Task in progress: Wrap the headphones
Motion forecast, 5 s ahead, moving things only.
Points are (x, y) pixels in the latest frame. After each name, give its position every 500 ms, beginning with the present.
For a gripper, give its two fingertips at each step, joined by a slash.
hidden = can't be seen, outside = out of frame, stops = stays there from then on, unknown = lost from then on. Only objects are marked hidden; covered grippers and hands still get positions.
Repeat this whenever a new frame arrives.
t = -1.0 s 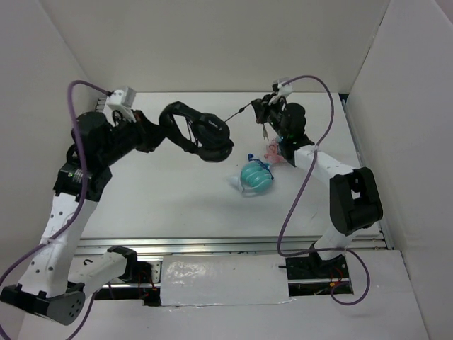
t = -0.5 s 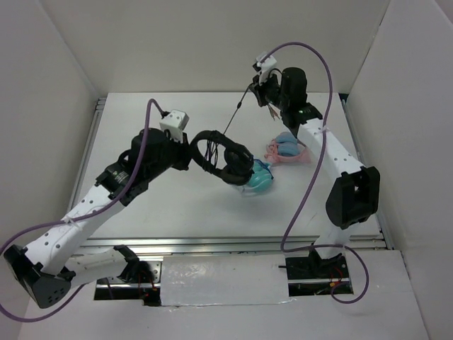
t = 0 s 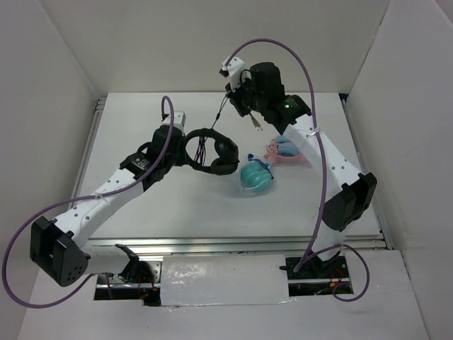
black headphones with cable: (212, 152) (211, 154) (206, 152) (200, 148) (193, 145) (189, 142) (189, 132) (183, 129) (180, 134) stops
robot's left gripper: (184, 153)/(184, 153) (188, 155)/(188, 155) (179, 158)/(179, 158) (176, 148)/(176, 148) (170, 152)/(170, 152) (166, 154)/(166, 154) (166, 144)/(166, 144) (160, 142)/(160, 142) (158, 148)/(158, 148) (158, 146)/(158, 146) (155, 148)/(160, 143)
robot's right gripper: (231, 100)/(231, 100) (212, 104)/(212, 104) (206, 118)/(206, 118) (190, 153)/(190, 153) (193, 162)/(193, 162) (187, 164)/(189, 163) (182, 174)/(201, 165) (214, 161)/(238, 158) (250, 162)/(273, 169) stops

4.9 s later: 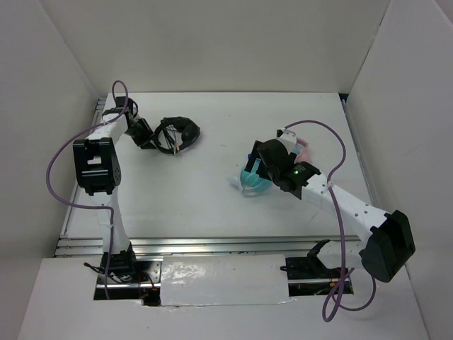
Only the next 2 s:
robot's left gripper: (156, 148)/(160, 144) (152, 145)/(160, 138) (138, 120)/(155, 109) (128, 159)/(148, 149) (116, 183)/(135, 167)
robot's right gripper: (250, 163)/(273, 171) (251, 162)/(273, 169) (252, 159)/(276, 166) (270, 161)/(292, 170) (286, 167)/(305, 179)

